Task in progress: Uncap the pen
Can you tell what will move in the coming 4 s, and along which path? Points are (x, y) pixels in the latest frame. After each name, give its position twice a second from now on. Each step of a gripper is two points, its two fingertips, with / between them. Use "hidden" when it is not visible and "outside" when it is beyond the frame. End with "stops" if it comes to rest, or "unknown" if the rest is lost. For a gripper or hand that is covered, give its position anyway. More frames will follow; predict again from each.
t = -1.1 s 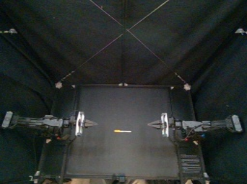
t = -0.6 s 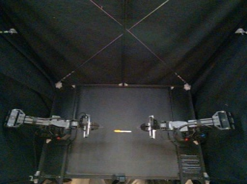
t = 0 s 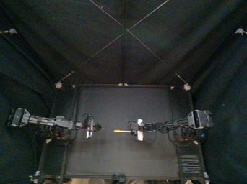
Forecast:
white pen body: (124, 131) (124, 131) (123, 130) (122, 128) (120, 127) (120, 126) (119, 126) (120, 125) (124, 125)
orange pen cap: (117, 131) (117, 131) (116, 130) (114, 128) (113, 126) (112, 126) (111, 125) (111, 125) (109, 124)
robot's left gripper: (103, 127)/(103, 130) (104, 124)/(103, 133) (104, 124)/(103, 133) (108, 123)/(107, 132) (110, 120)/(110, 129) (111, 121)/(111, 129) (113, 121)/(113, 129) (112, 123)/(113, 127) (110, 123)/(110, 127)
robot's right gripper: (133, 137)/(133, 131) (131, 137)/(132, 130) (132, 135)/(132, 131) (130, 132)/(130, 131) (128, 130)/(128, 129) (127, 130)/(127, 129) (127, 130)/(127, 129) (128, 129)/(128, 128) (132, 129)/(132, 128)

